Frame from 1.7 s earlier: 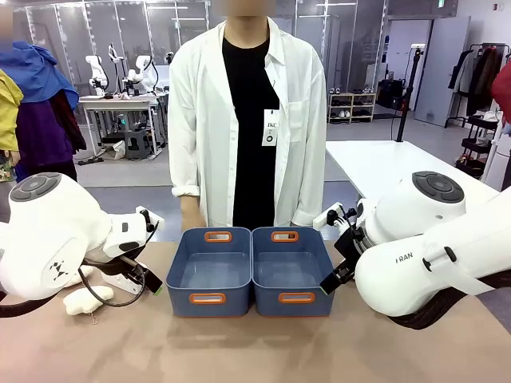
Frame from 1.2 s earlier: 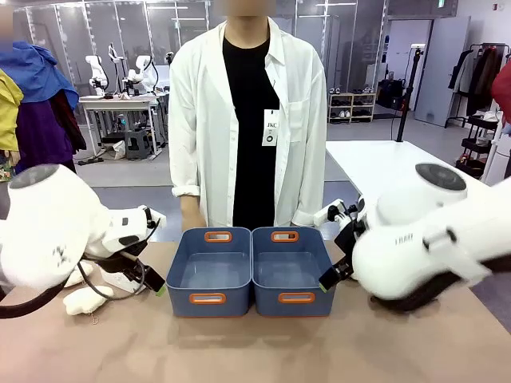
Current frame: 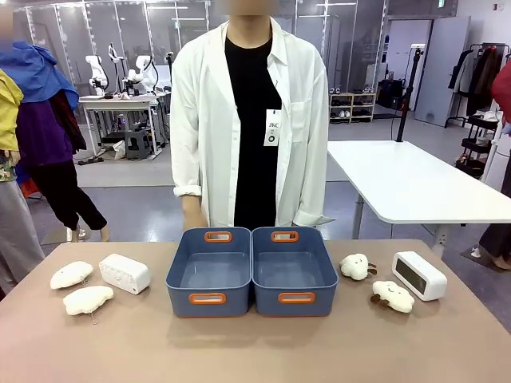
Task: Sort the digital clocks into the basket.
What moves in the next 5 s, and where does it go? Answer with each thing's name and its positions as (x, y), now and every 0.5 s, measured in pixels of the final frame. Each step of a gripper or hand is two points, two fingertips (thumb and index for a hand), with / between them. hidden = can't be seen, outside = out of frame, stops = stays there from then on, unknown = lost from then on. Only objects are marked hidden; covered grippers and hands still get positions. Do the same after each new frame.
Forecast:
white cloud plush toy: (357, 266) (356, 267) (356, 268) (353, 262) (340, 233) (323, 219) (291, 267) (286, 278) stops
hand on the left: (206, 238)/(197, 247) (208, 237)/(199, 246) (209, 236)/(201, 246) (210, 236)/(202, 245) (209, 236)/(200, 246) (207, 236)/(198, 245) (201, 229)/(194, 238) (207, 226)/(201, 235) (223, 230)/(215, 240) (232, 232)/(223, 241) (232, 231)/(224, 241)
hand on the right: outside outside outside (336, 256)/(356, 268) (324, 227)/(343, 238) (309, 213)/(325, 224) (279, 258)/(287, 275) (275, 267)/(282, 280) (292, 235)/(298, 240) (312, 230)/(319, 233) (323, 240)/(329, 245)
robot's left gripper: outside outside outside outside outside outside outside (52, 199)/(19, 227) (110, 227)/(75, 247) (114, 227)/(80, 247) (119, 246)/(84, 266)

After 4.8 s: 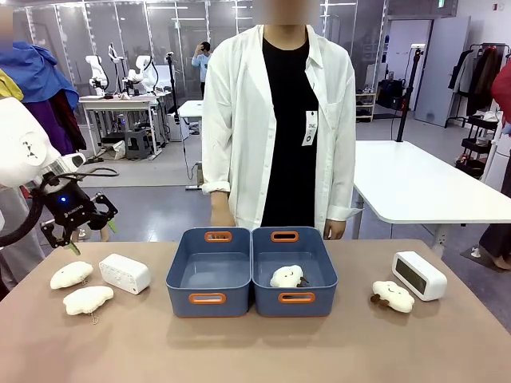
white digital clock: (125, 274) (125, 274) (125, 274) (125, 273) (118, 273) (98, 276) (78, 278) (58, 281) (38, 283) (18, 286) (14, 285)
white cloud plush toy: (88, 300) (88, 300) (88, 300) (88, 300) (91, 297) (99, 290) (107, 283) (115, 276) (122, 270) (130, 263) (166, 234)
hand on the left: (234, 231)/(226, 241) (229, 231)/(220, 240) (219, 232)/(210, 242) (207, 233)/(198, 243) (199, 235)/(190, 245) (189, 239)/(180, 251) (179, 243)/(169, 256) (169, 247)/(159, 261) (159, 251)/(149, 267) (150, 255)/(139, 272) (176, 227)/(163, 250)
hand on the right: (326, 238)/(333, 241) (318, 244)/(324, 251) (316, 246)/(323, 253) outside outside outside outside outside outside outside (285, 243)/(291, 252)
robot's left gripper: (115, 234)/(80, 254) (131, 250)/(100, 269) (143, 256)/(117, 273) (133, 274)/(129, 277) (131, 271)/(116, 279) (101, 252)/(79, 257) (40, 272)/(13, 277) (38, 273)/(11, 278) (38, 273)/(11, 278) (38, 273)/(11, 278) (26, 278)/outside

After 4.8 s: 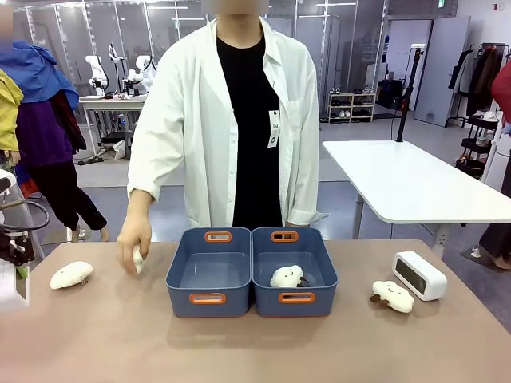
white digital clock: (6, 287) (25, 282) (22, 280) (19, 272) (72, 211) (139, 231) (187, 239) (204, 259) (202, 269) stops
white cloud plush toy: (135, 259) (212, 196) (291, 249) (279, 259) stops
hand on the left: (144, 257)/(133, 275) (224, 182)/(209, 211) (283, 257)/(301, 258) (267, 264)/(287, 266) (192, 211)/(184, 215) (219, 217)/(215, 226) (235, 227)/(227, 237) outside outside outside outside
hand on the right: (285, 243)/(291, 252) outside (305, 240)/(311, 250) (312, 235)/(319, 243) (321, 247)/(328, 255) (314, 248)/(321, 256) (313, 244)/(320, 252) outside outside outside outside
robot's left gripper: (24, 277)/outside (43, 277)/(16, 282) (41, 274)/(14, 279) (42, 262)/(15, 264) (95, 217)/(75, 212) (153, 236)/(137, 230) (209, 234)/(191, 234) (216, 256)/(199, 258) (221, 262)/(191, 262) (219, 253)/(188, 253) (219, 255)/(188, 255)

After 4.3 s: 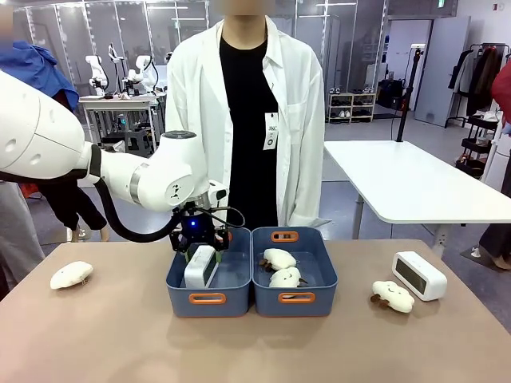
hand on the left: outside outside outside (205, 239)/(196, 248) (205, 239)/(196, 249) (206, 240)/(197, 249) (207, 241)/(199, 250) (209, 241)/(201, 251) (210, 240)/(201, 250) (210, 236)/(201, 246) (210, 229)/(201, 239)
hand on the right: outside outside outside outside outside outside outside (304, 241)/(311, 251) (322, 232)/(327, 240) (370, 239)/(384, 250) (364, 294)/(389, 314)
robot's left gripper: (220, 257)/(191, 258) (219, 253)/(187, 253) (220, 252)/(188, 254) (195, 202)/(167, 218) (58, 177)/(51, 214) outside outside stops

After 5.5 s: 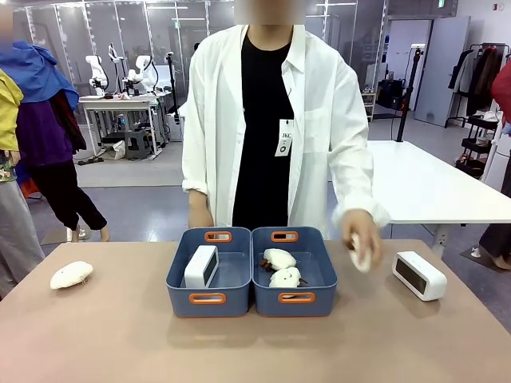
white digital clock: (419, 276) (419, 276) (419, 276) (419, 276) (419, 276) (419, 276) (419, 276) (420, 275) (416, 272) (413, 268) (395, 253)
white cloud plush toy: (359, 252) (316, 260) (281, 265) (282, 261) stops
hand on the left: (212, 232)/(203, 242) (205, 231)/(197, 240) (205, 230)/(197, 240) (225, 232)/(217, 242) (242, 234)/(233, 243) (238, 232)/(229, 242) (232, 232)/(223, 242) (215, 235)/(206, 244) (173, 249)/(158, 257) (132, 263)/(109, 269) (98, 272)/(72, 278)
hand on the right: (347, 244)/(361, 263) (300, 253)/(309, 271) (269, 258)/(273, 273) (301, 243)/(306, 252) (328, 231)/(333, 237) (315, 238)/(322, 246) (321, 235)/(327, 242) outside outside outside (280, 241)/(287, 250)
robot's right gripper: outside outside outside (497, 268)/(477, 278) (481, 282)/(460, 294) (477, 273)/(457, 285) (431, 268)/(410, 276) (443, 265)/(420, 276) (430, 284)/(417, 289) (421, 282)/(414, 285) (410, 259)/(399, 264)

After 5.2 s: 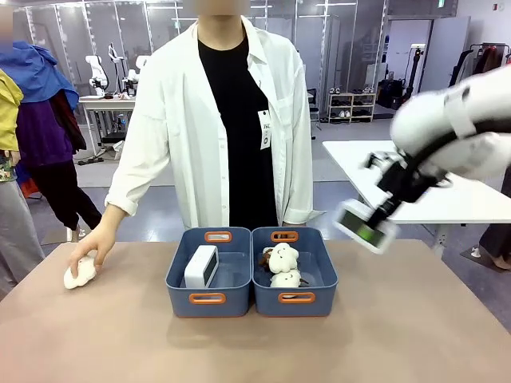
white digital clock: (366, 227) (256, 254) (345, 194) (461, 214) (509, 222) (439, 205) (315, 216) (243, 242) (233, 250) (225, 251) (223, 269)
white cloud plush toy: (81, 271) (156, 239) (248, 223) (291, 256) (307, 269) stops
hand on the left: (97, 267)/(75, 276) (164, 224)/(144, 246) (251, 203)/(244, 224) (296, 248)/(285, 262) (295, 227)/(294, 240) (226, 220)/(221, 228) (217, 226)/(210, 234) (218, 230)/(210, 239) (218, 230)/(208, 240) (213, 230)/(204, 239) (191, 230)/(184, 239)
hand on the right: (281, 242)/(288, 251) outside (295, 237)/(303, 246) (301, 231)/(307, 240) (305, 233)/(311, 241) (312, 243)/(319, 252) (316, 245)/(322, 253) (313, 242)/(319, 250) outside outside outside
robot's right gripper: (372, 232)/(364, 237) (264, 256)/(257, 262) (358, 199)/(355, 200) outside (508, 235)/outside (447, 218)/(448, 215) (309, 225)/(297, 223) (240, 254)/(226, 252) (234, 255)/(220, 250) (230, 258)/(211, 249) (235, 255)/(211, 243)

